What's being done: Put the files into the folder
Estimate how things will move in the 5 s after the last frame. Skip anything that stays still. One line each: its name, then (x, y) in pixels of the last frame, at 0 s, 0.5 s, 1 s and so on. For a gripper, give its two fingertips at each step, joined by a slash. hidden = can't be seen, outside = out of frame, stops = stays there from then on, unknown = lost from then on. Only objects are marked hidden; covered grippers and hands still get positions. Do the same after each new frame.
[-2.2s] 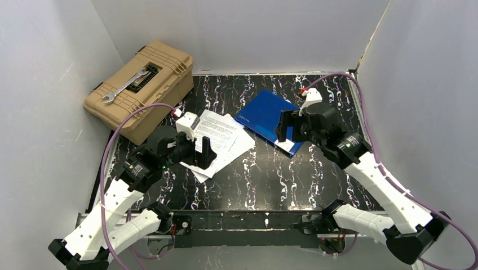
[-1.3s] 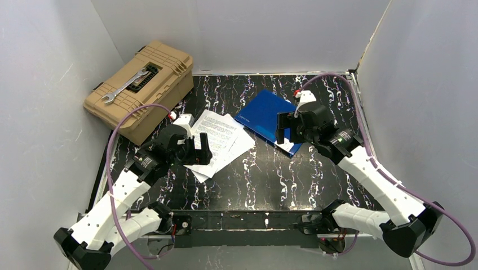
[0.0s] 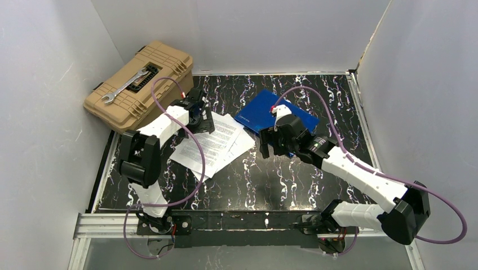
stack of white printed papers: (213, 145) (213, 148) (213, 151) (229, 157) (253, 164) (277, 171) (289, 174) stops
robot's left gripper: (188, 137)/(208, 133) (193, 141)/(213, 138) (195, 148)/(215, 146) (203, 161)/(224, 160) (220, 170)/(241, 168) (254, 176)/(275, 172) (279, 178)/(300, 174) (263, 171)/(285, 173) (231, 162)/(254, 167) (214, 162)/(237, 170) (210, 162)/(233, 171)
robot's right gripper: (260, 149)/(280, 143) (261, 153)/(280, 147) (262, 154)/(281, 148) (265, 153)/(286, 148) (278, 156)/(300, 155) (288, 160)/(311, 162) (298, 163)/(321, 169) (295, 163)/(318, 167) (273, 165)/(293, 166) (263, 169)/(282, 168) (266, 170)/(283, 169)

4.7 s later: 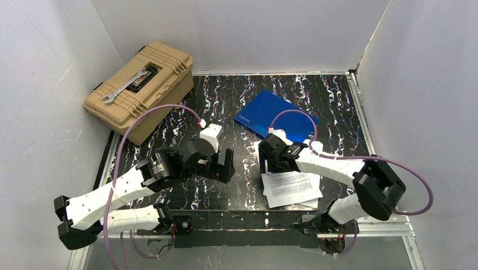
stack of white printed papers: (291, 174) (291, 174) (303, 166) (316, 157) (319, 154) stops
blue plastic folder: (276, 123) (276, 123) (276, 123) (276, 123) (276, 123) (276, 123) (276, 123) (276, 123) (276, 123) (268, 130) (257, 139)
robot's left gripper: (212, 162)/(235, 170) (210, 162)/(232, 171) (204, 161)/(227, 171) (201, 162)/(223, 173) (208, 161)/(232, 169) (223, 150)/(246, 151) (235, 148)/(256, 144) (241, 139)/(259, 131) (245, 131)/(260, 122) (233, 127)/(248, 116) (215, 137)/(231, 126)
robot's right gripper: (263, 170)/(281, 168) (267, 170)/(284, 169) (282, 163)/(295, 165) (307, 161)/(319, 166) (310, 142)/(326, 149) (300, 109)/(321, 114) (286, 101)/(305, 101) (287, 104)/(304, 106) (285, 105)/(301, 107) (271, 115)/(287, 116) (254, 136)/(270, 136)

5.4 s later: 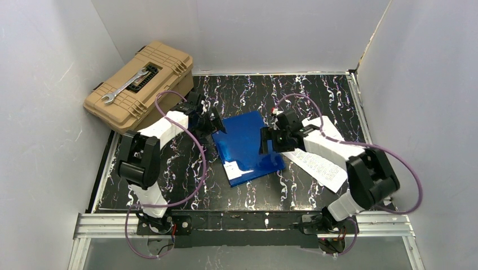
blue plastic folder: (247, 148) (247, 148) (247, 148) (247, 148) (247, 148) (245, 150) (244, 151) (246, 153) (250, 159) stops
robot's left gripper: (208, 142)/(226, 132) (204, 158)/(222, 148) (211, 165)/(228, 156) (217, 159)/(234, 149) (217, 157)/(234, 148) (212, 161)/(231, 154) (217, 168)/(237, 165) (218, 169)/(238, 167) (222, 173)/(242, 173) (218, 176)/(239, 178) (213, 179)/(231, 175)
robot's right gripper: (259, 152)/(277, 150) (267, 146)/(286, 144) (260, 135)/(278, 134) (259, 137)/(276, 137) (255, 140)/(271, 139) (257, 157)/(274, 156) (265, 165)/(282, 165) (261, 168)/(277, 167) (264, 179)/(281, 178) (274, 179)/(293, 179) (271, 167)/(291, 166)

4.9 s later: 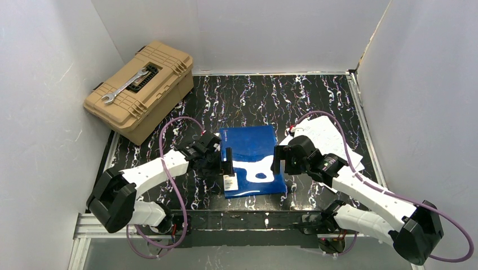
blue plastic folder: (252, 161) (252, 161) (252, 161) (252, 161) (252, 161) (252, 161) (252, 161) (252, 160) (253, 157) (254, 154) (256, 152)
robot's left gripper: (213, 177)/(233, 174) (218, 178)/(230, 172) (219, 171)/(226, 167) (219, 171)/(223, 168) (219, 171)/(221, 168) (219, 171)/(221, 169) (218, 170)/(220, 169) (218, 170)/(220, 169) (219, 170)/(220, 169) (212, 172)/(217, 169) (205, 151)/(219, 143)
robot's right gripper: (272, 167)/(291, 167) (270, 168)/(290, 167) (269, 167)/(288, 166) (267, 168)/(286, 167) (264, 169)/(283, 168) (261, 168)/(279, 168) (262, 169)/(280, 170) (262, 169)/(277, 170) (267, 168)/(271, 168) (267, 164)/(267, 164) (265, 152)/(265, 152)

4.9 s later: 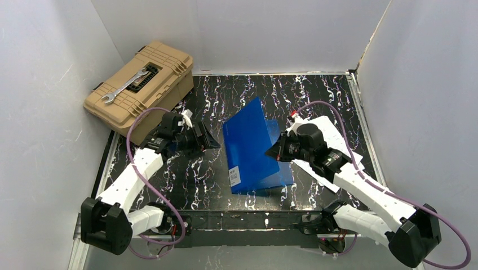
blue plastic folder: (255, 151) (257, 153) (249, 154) (244, 156) (245, 157) (247, 158) (248, 159) (249, 160) (248, 162) (246, 165) (245, 167)
robot's left gripper: (205, 154)/(219, 146) (206, 138)/(222, 130) (210, 134)/(226, 126) (215, 139)/(222, 136) (216, 139)/(217, 139) (217, 138)/(218, 138) (210, 143)/(211, 143) (205, 149)/(205, 149) (203, 152)/(204, 151) (190, 155)/(202, 153) (181, 151)/(199, 149)
robot's right gripper: (265, 152)/(265, 152) (253, 153)/(253, 153) (238, 159)/(238, 159) (227, 161)/(227, 161) (218, 164)/(222, 161) (220, 163)/(243, 149) (245, 157)/(268, 149) (237, 164)/(257, 158) (235, 169)/(254, 163) (235, 169)/(254, 164) (234, 164)/(254, 160)

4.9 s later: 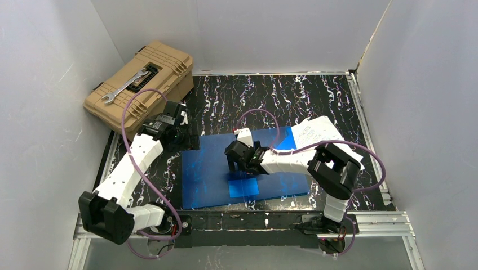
robot's left gripper: (179, 150)/(197, 148) (190, 176)/(206, 171) (196, 181)/(211, 176) (198, 180)/(212, 174) (202, 176)/(216, 170) (204, 175)/(217, 169) (202, 175)/(216, 169) (200, 177)/(214, 170) (197, 164)/(214, 158) (196, 164)/(215, 158) (194, 162)/(215, 158)
robot's right gripper: (235, 165)/(254, 161) (232, 162)/(251, 158) (231, 153)/(250, 150) (230, 145)/(249, 142) (234, 160)/(253, 155) (240, 181)/(259, 174) (242, 188)/(262, 182) (243, 188)/(263, 183) (246, 189)/(267, 183) (252, 207)/(270, 201) (247, 208)/(263, 202)

